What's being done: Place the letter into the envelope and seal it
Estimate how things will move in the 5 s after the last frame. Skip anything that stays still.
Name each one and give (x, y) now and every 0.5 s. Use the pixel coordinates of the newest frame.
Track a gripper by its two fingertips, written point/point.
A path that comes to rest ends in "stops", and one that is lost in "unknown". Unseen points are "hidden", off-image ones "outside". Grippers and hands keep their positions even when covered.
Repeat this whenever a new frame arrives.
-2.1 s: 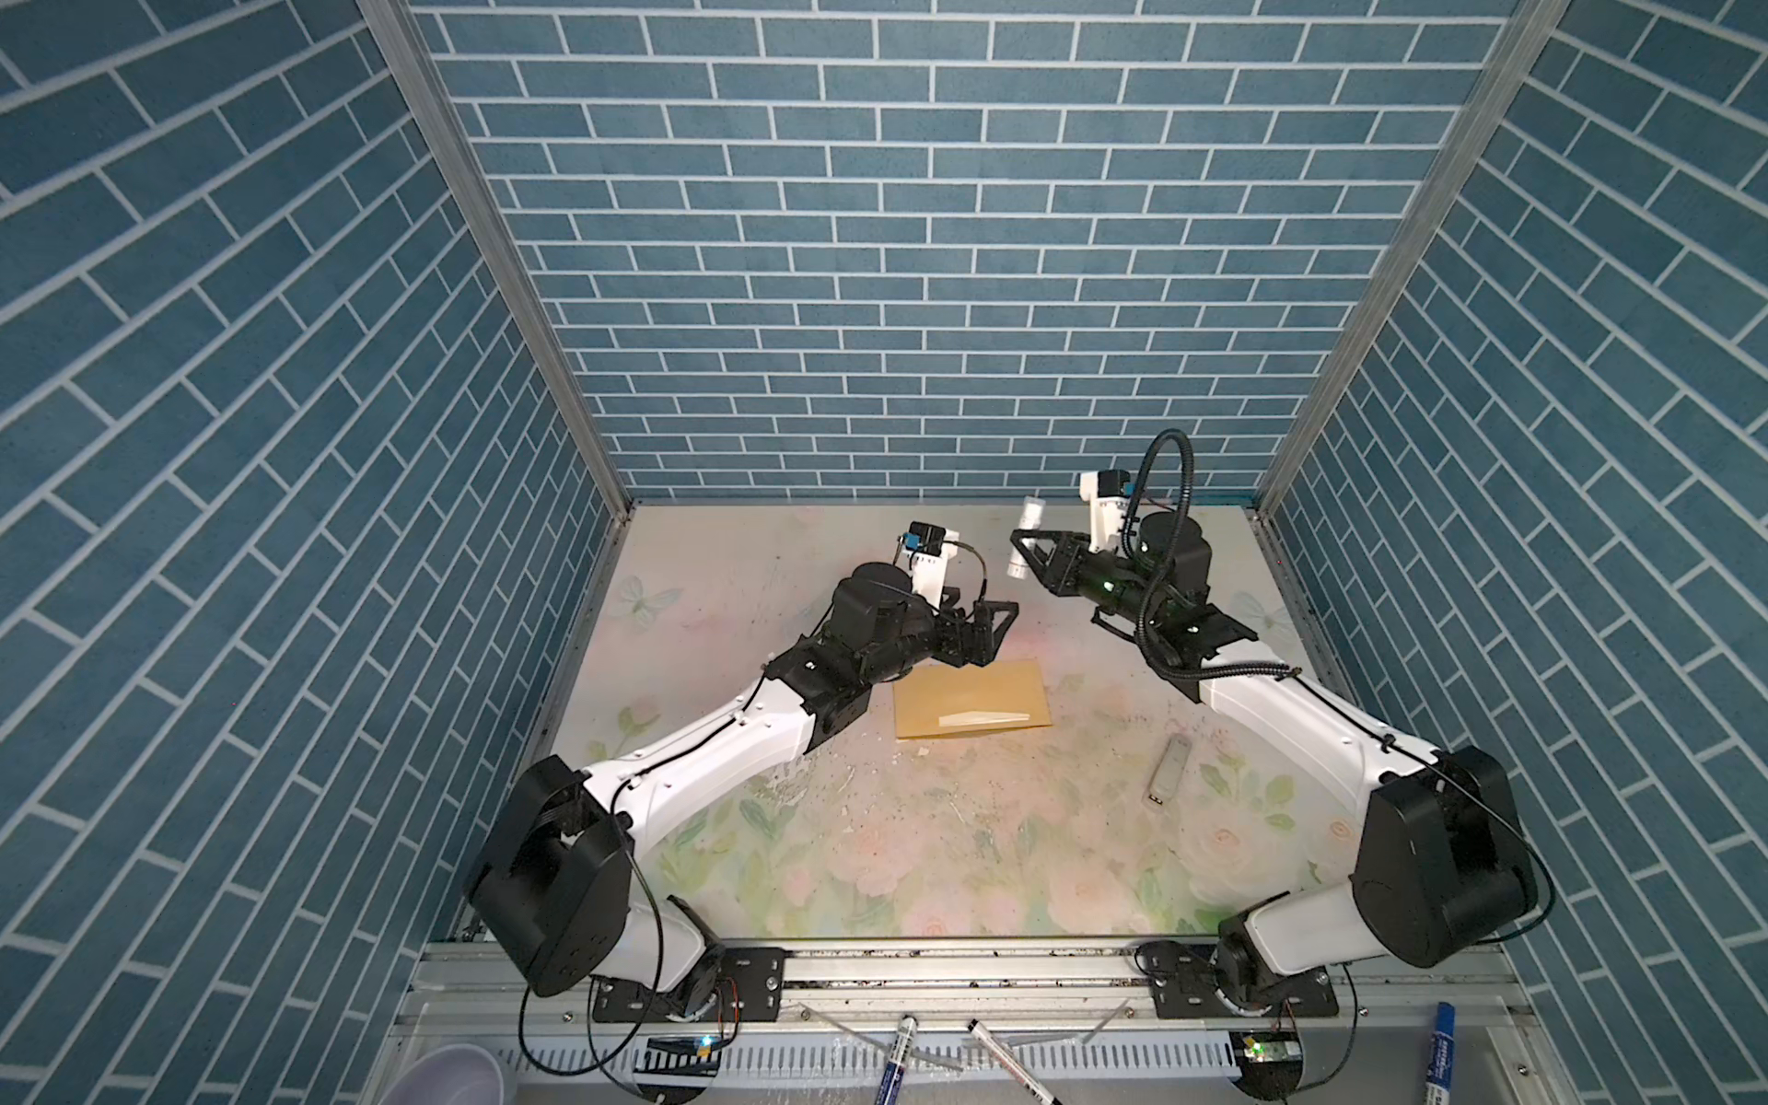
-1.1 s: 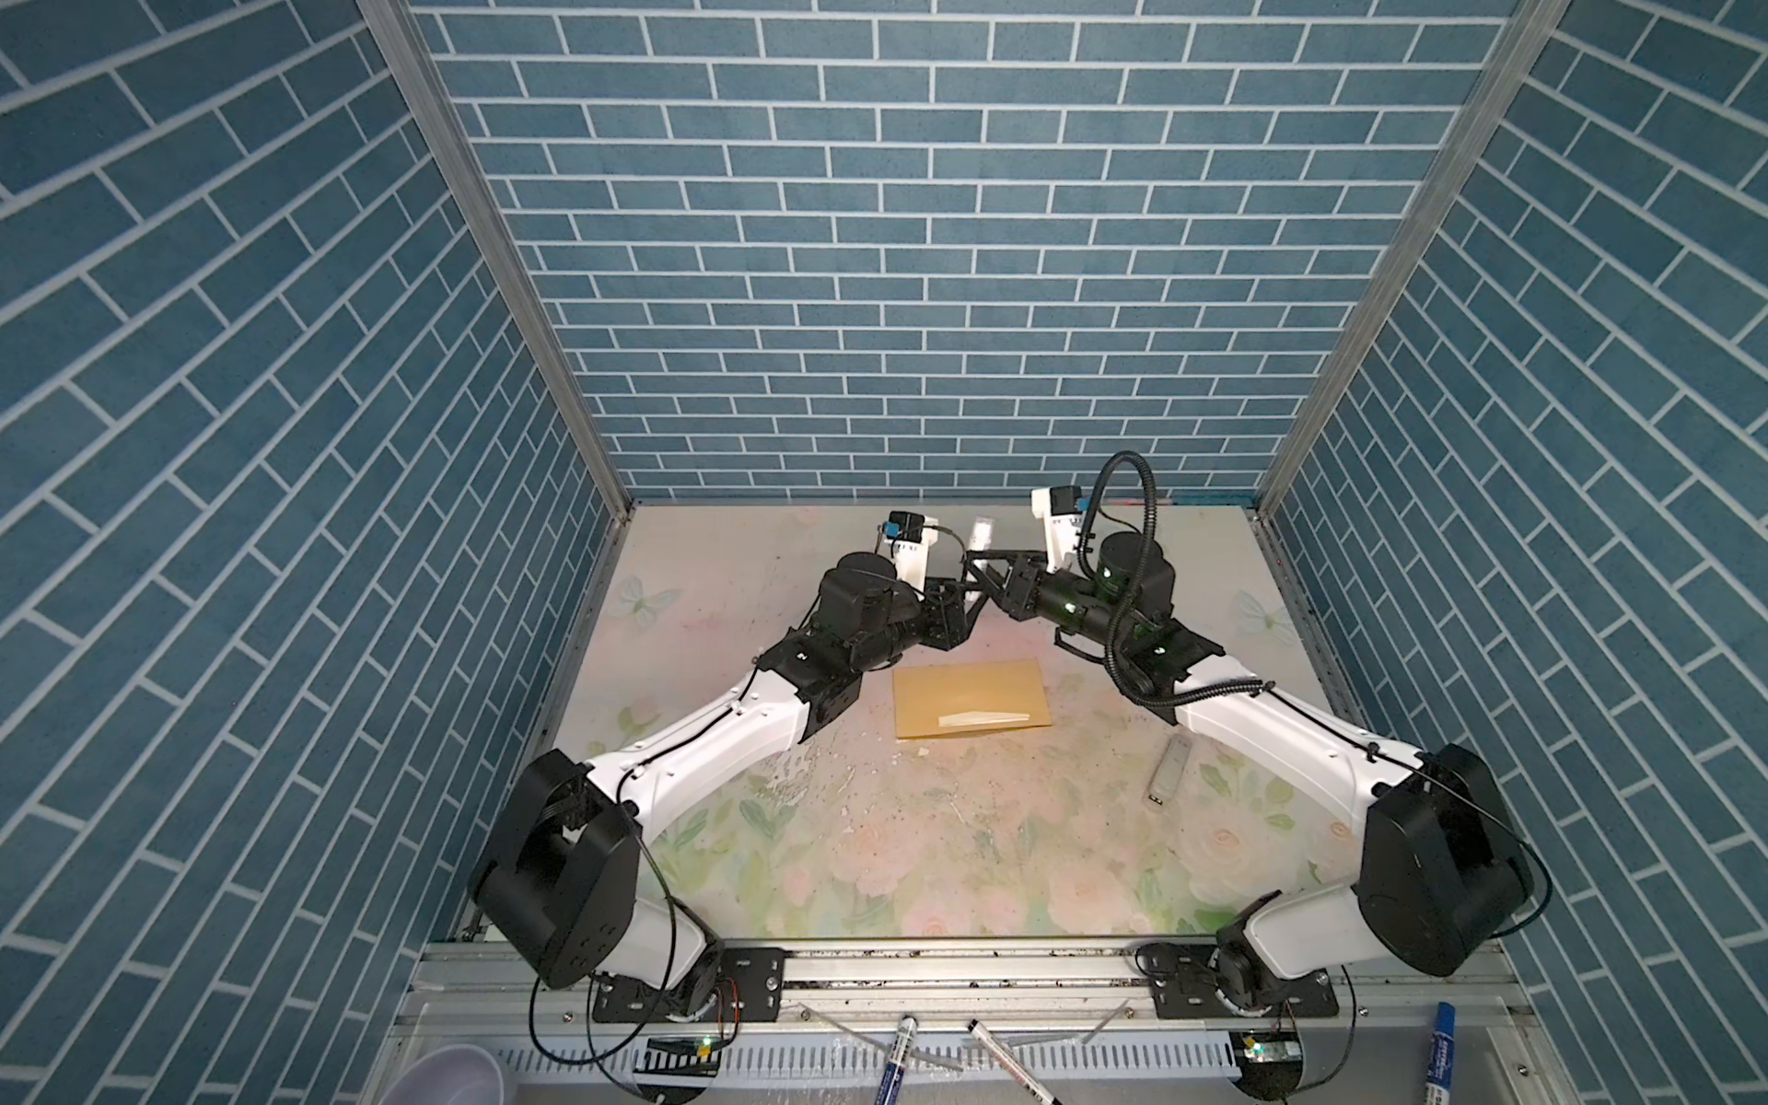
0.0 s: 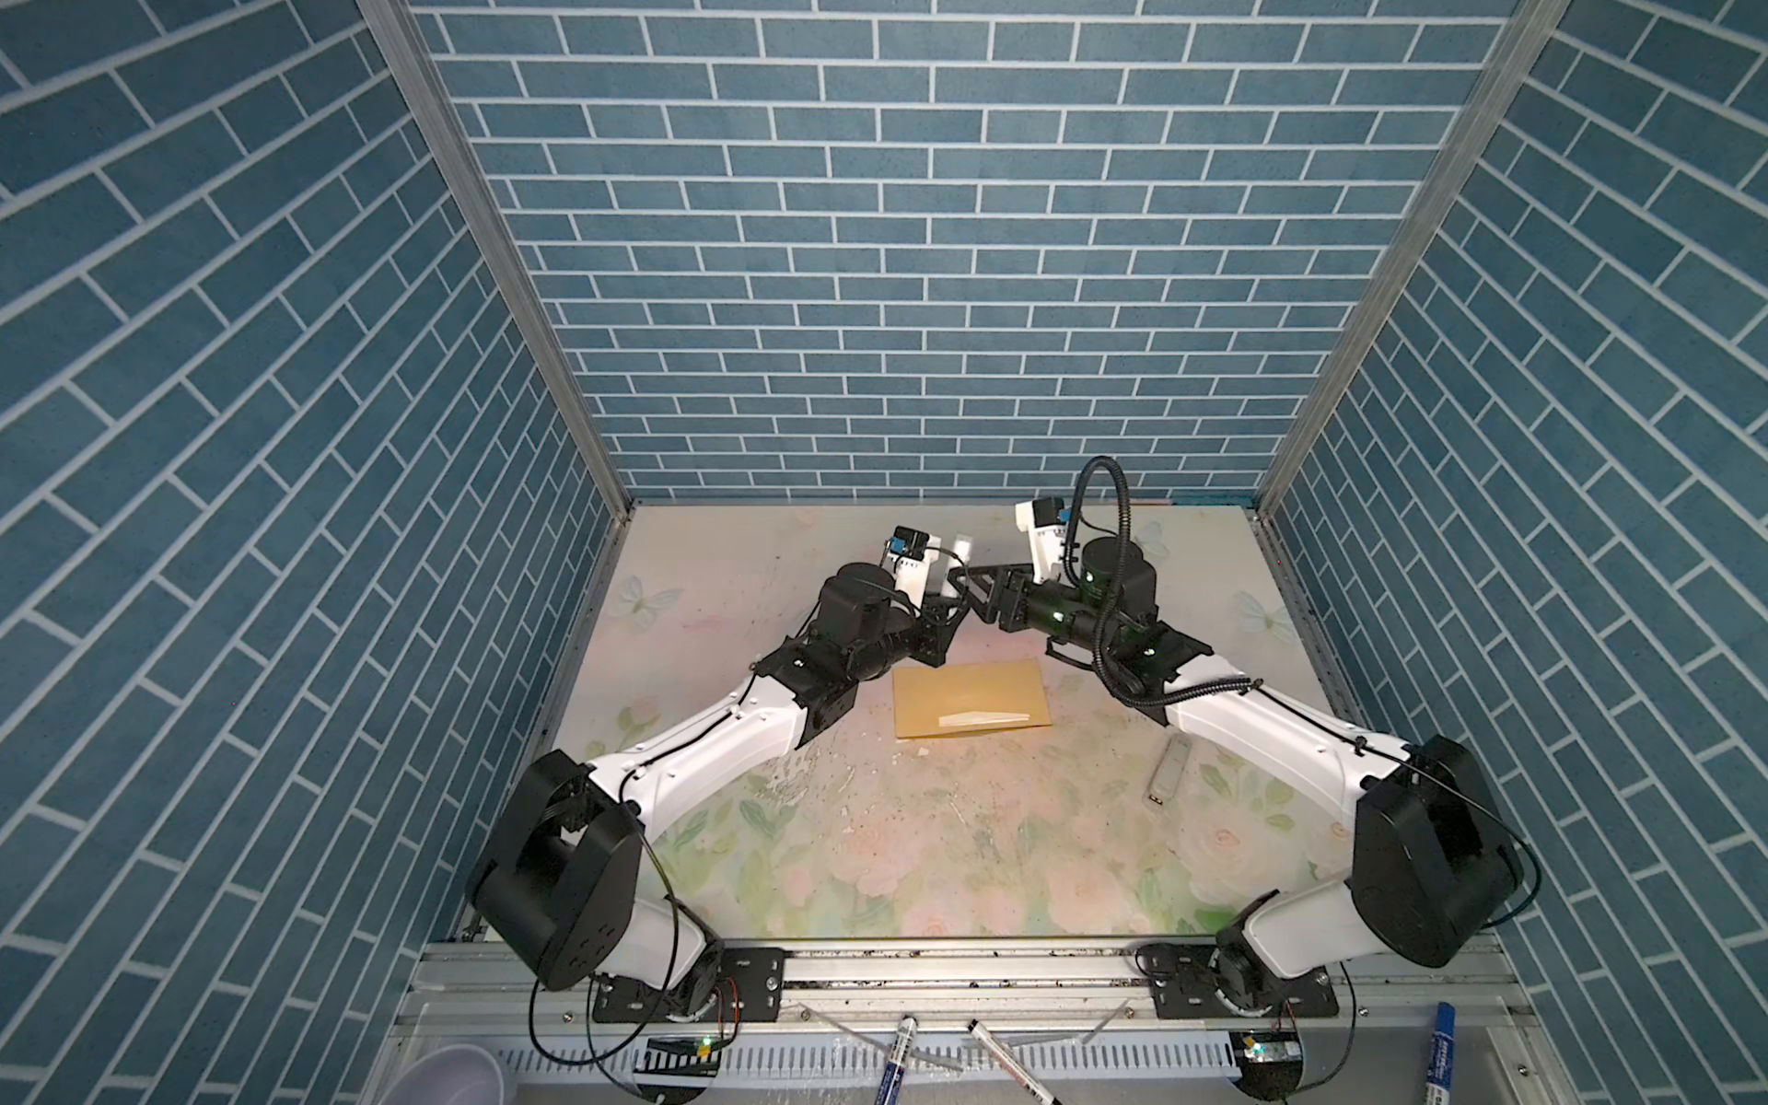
white glue stick: (956, 575) (942, 591) (942, 597) (942, 599) (942, 599) (948, 605) (950, 605) (945, 605) (942, 599) (950, 608) (950, 614)
robot's right gripper: (950, 574)/(970, 573) (955, 554)/(981, 554) (948, 575)/(967, 576) (952, 582)/(960, 583) (950, 582)/(966, 583) (957, 574)/(969, 575) (958, 575)/(965, 576) (949, 580)/(957, 581) (949, 582)/(958, 582) (1000, 550)/(1008, 551) (1059, 557)/(1072, 558)

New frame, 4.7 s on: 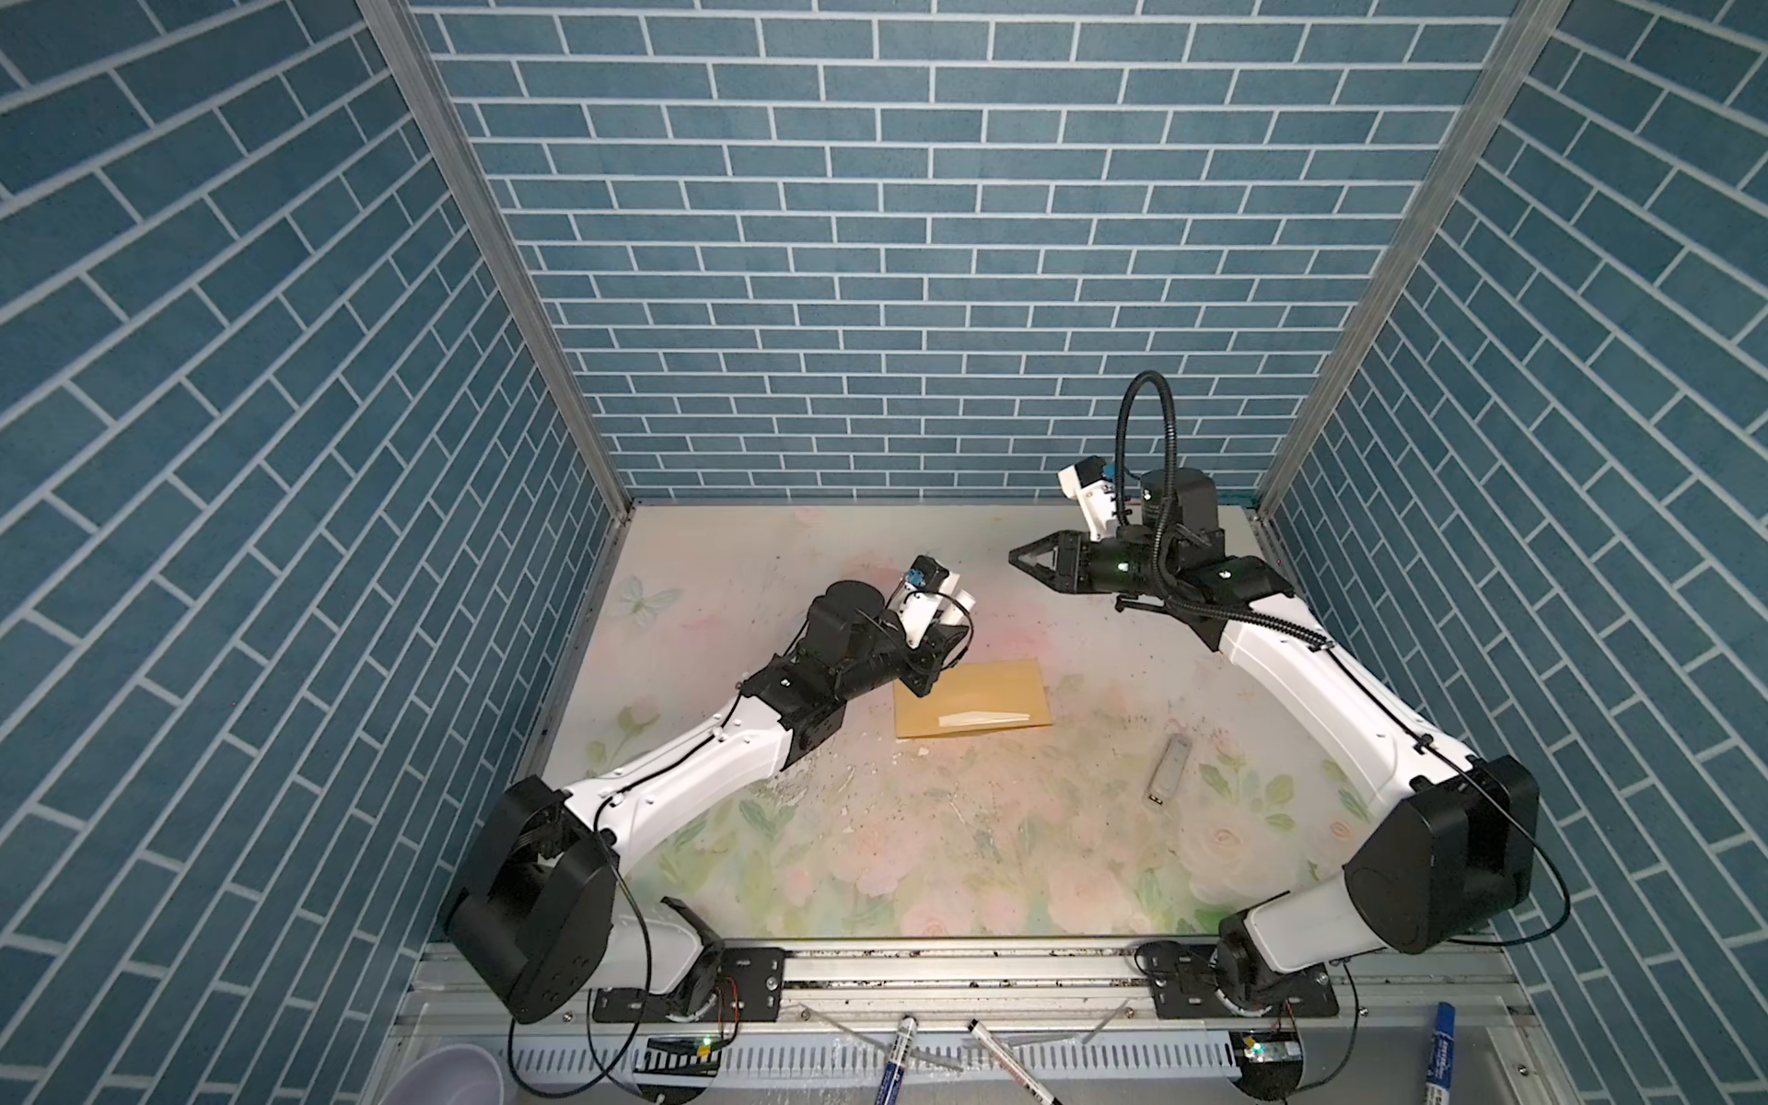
robot's right gripper: (1015, 555)/(1025, 556) (1075, 585)/(1088, 587) (1086, 599)/(1100, 600) (1086, 620)/(1100, 621) (1078, 626)/(1110, 628) (1073, 568)/(1111, 571) (968, 584)/(995, 574) (937, 586)/(958, 577) (931, 593)/(938, 590) (944, 594)/(953, 589) (960, 619)/(968, 610)

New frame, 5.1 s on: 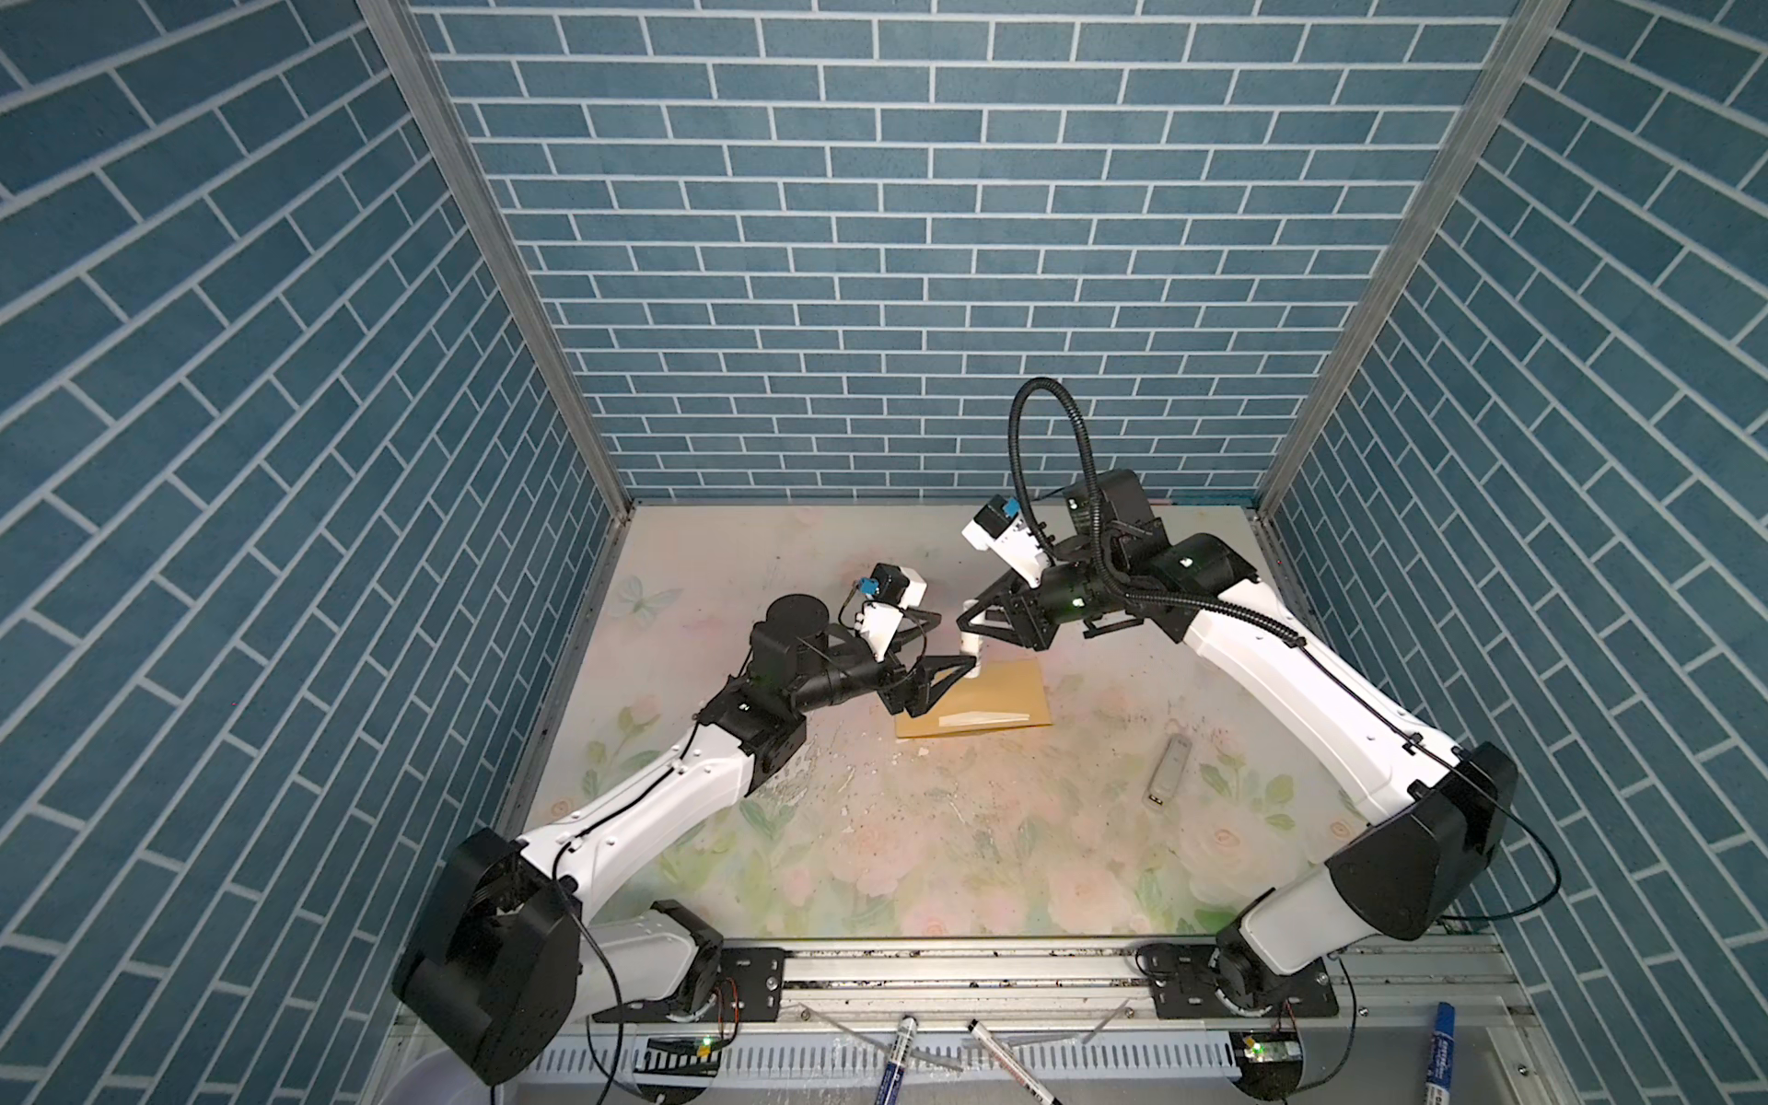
white glue stick: (972, 644) (970, 649) (963, 638) (933, 601) (901, 579) (887, 569) (887, 569) (887, 569) (887, 568) (887, 563) (892, 551)
robot's left gripper: (942, 620)/(974, 661) (962, 629)/(980, 654) (968, 631)/(977, 642) (925, 583)/(939, 586) (888, 565)/(899, 558) (888, 565)/(898, 557) (888, 564)/(898, 555) (888, 563)/(898, 555) (888, 563)/(898, 555) (887, 562)/(898, 555) (898, 539)/(912, 540)
robot's right gripper: (960, 624)/(967, 614) (952, 631)/(959, 621) (949, 625)/(955, 614) (974, 610)/(1006, 571) (938, 617)/(972, 573) (902, 617)/(928, 580) (903, 608)/(925, 579) (901, 597)/(919, 574) (901, 597)/(916, 577) (899, 594)/(911, 579) (913, 573)/(914, 563)

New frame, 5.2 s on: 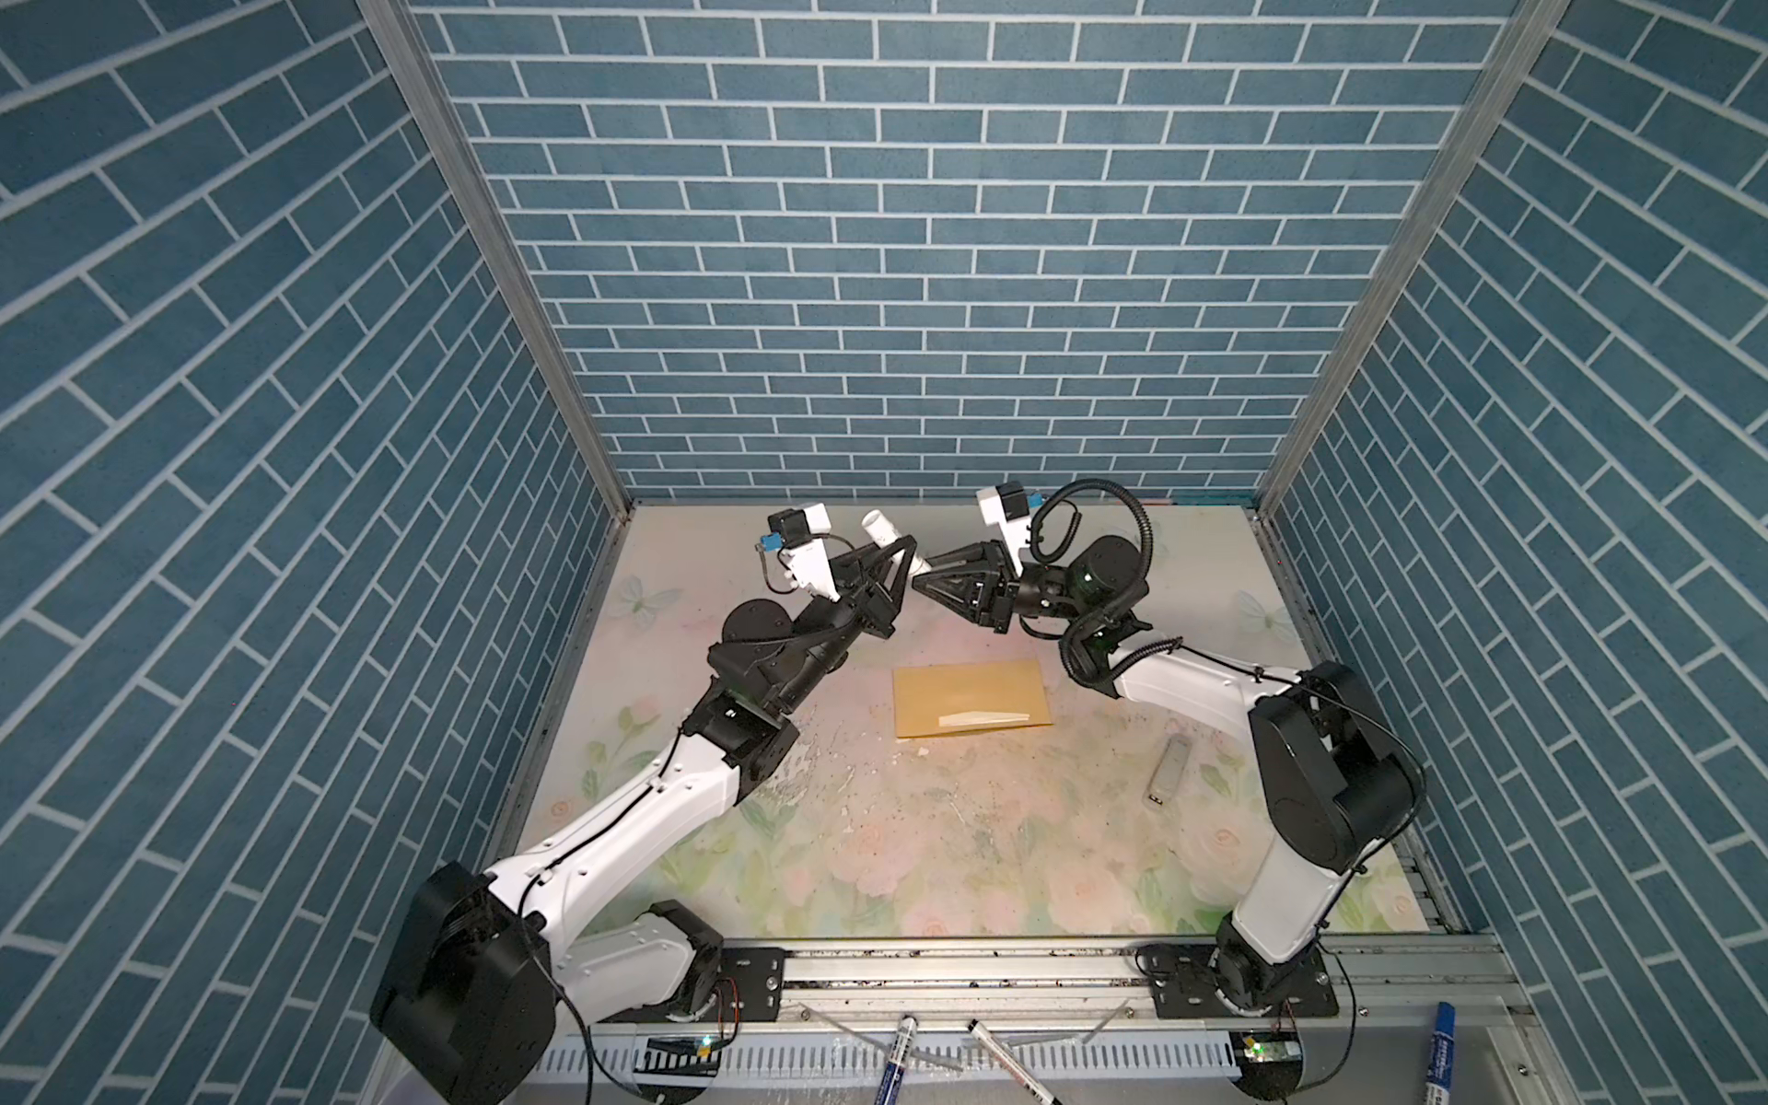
robot's right gripper: (916, 576)/(915, 567) (935, 580)/(961, 533) (912, 589)/(941, 552) (910, 587)/(927, 565) (910, 581)/(922, 565) (927, 552)/(929, 541) (931, 548)/(928, 541) (935, 583)/(965, 537) (919, 579)/(942, 550) (925, 568)/(938, 553) (926, 547)/(927, 538)

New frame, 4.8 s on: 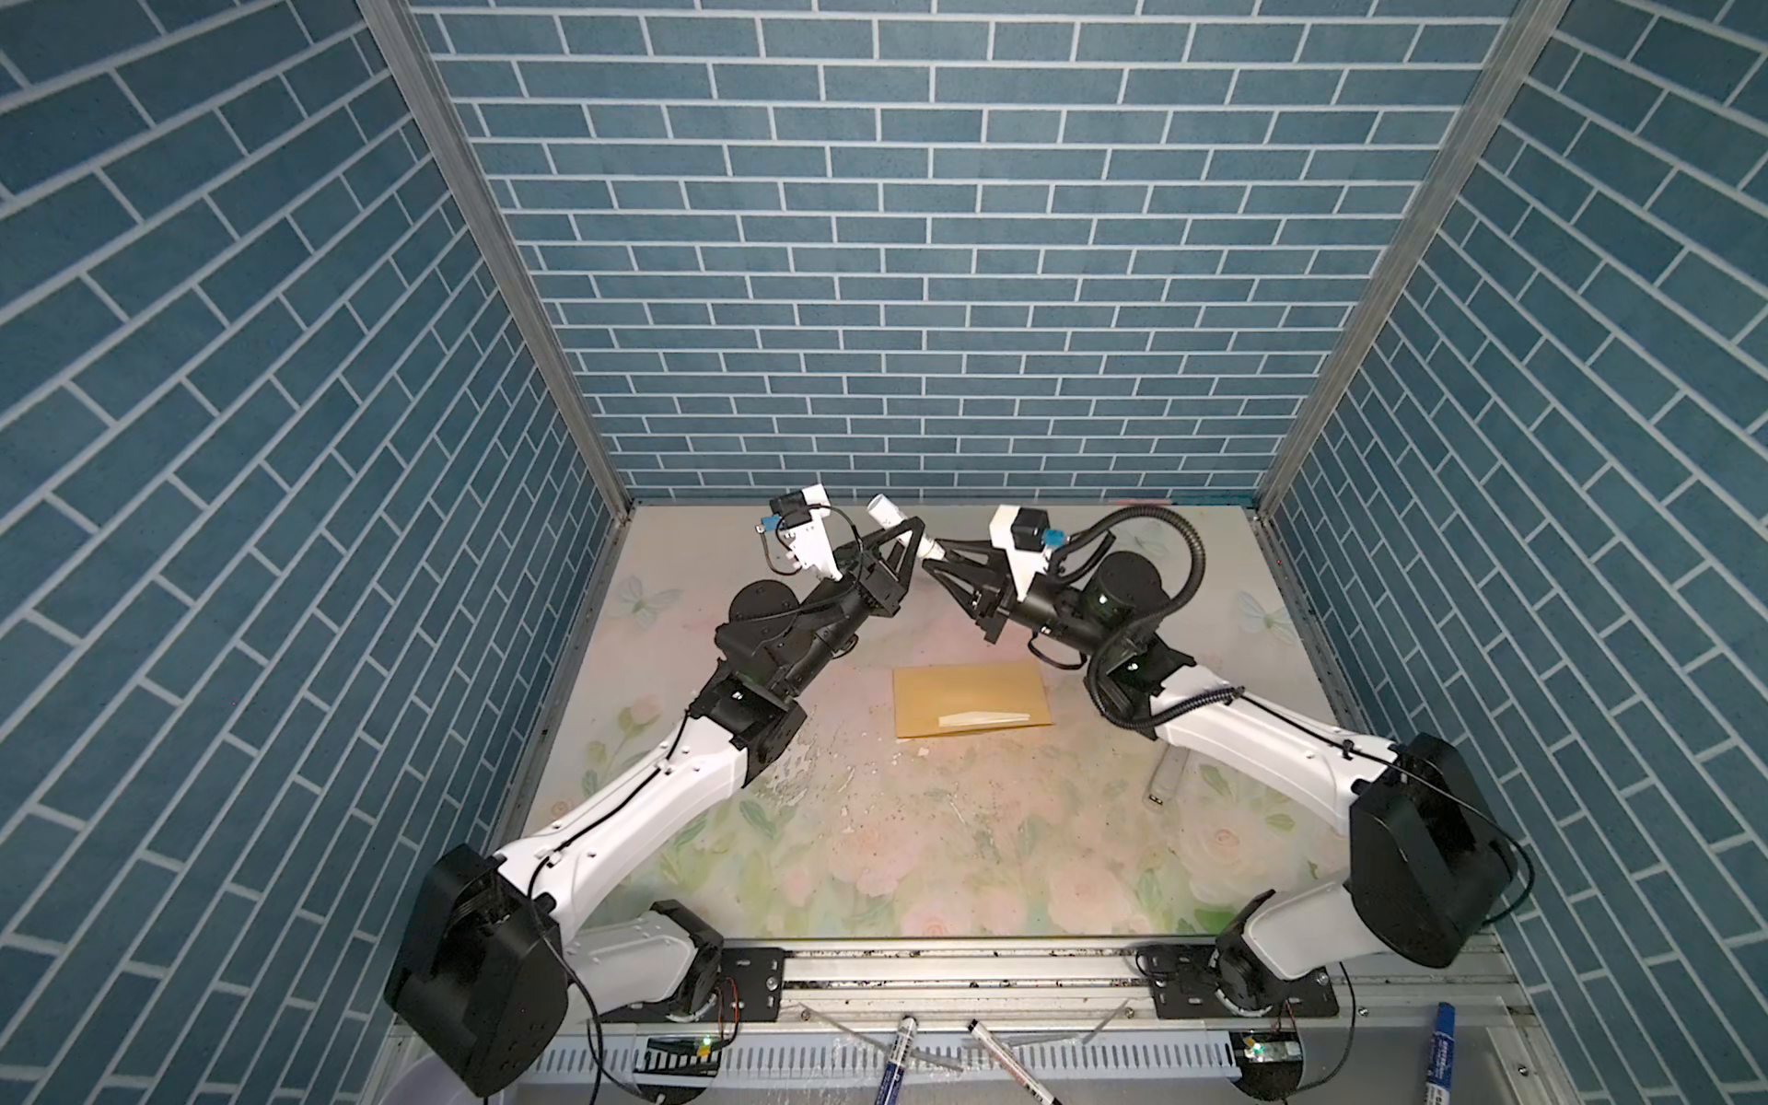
robot's right gripper: (929, 555)/(937, 541) (930, 548)/(928, 541) (937, 577)/(969, 524) (919, 584)/(947, 551) (921, 576)/(936, 560) (924, 563)/(934, 549) (933, 559)/(932, 551) (939, 572)/(960, 518) (914, 585)/(944, 543) stops

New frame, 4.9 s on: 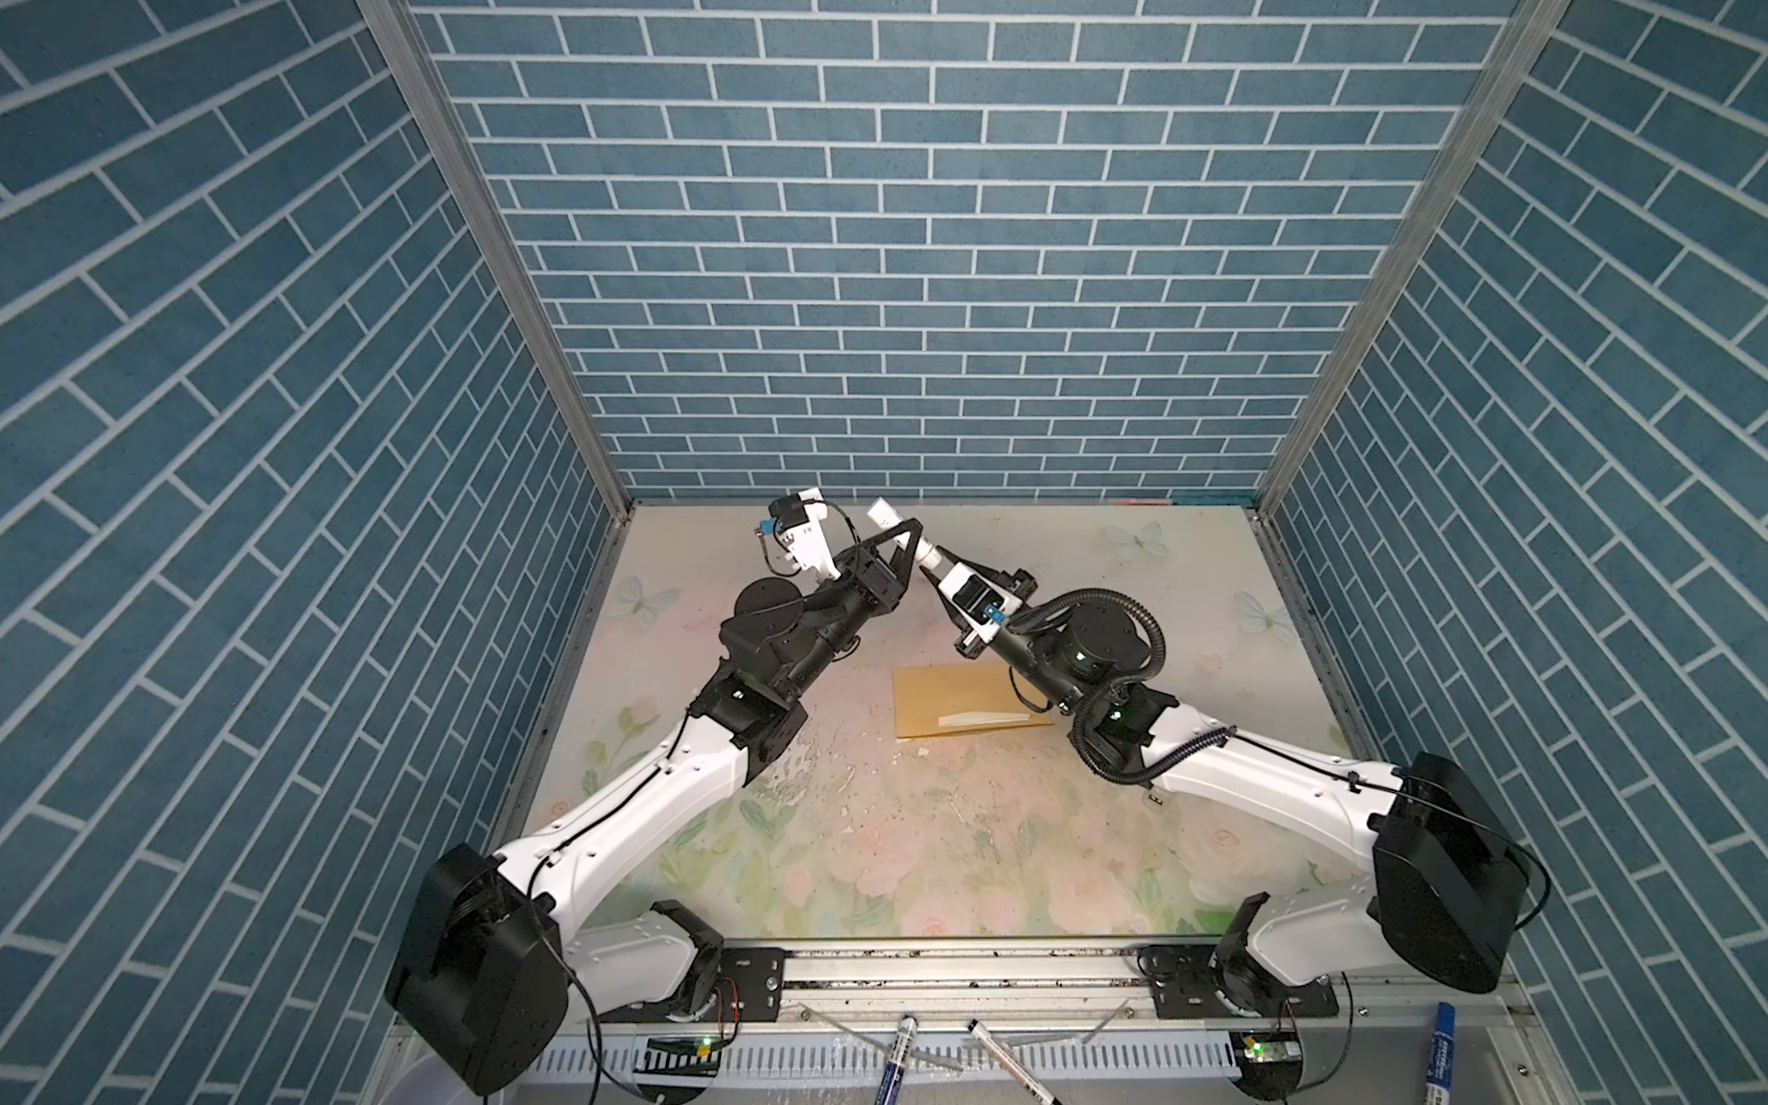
robot's right gripper: (922, 567)/(936, 551) (932, 538)/(939, 529) (950, 492)/(950, 490) (930, 591)/(958, 548) (914, 578)/(936, 552) (918, 571)/(937, 550) (922, 565)/(935, 552) (946, 536)/(948, 530) (970, 513)/(973, 505) (921, 597)/(954, 553) (920, 577)/(949, 548)

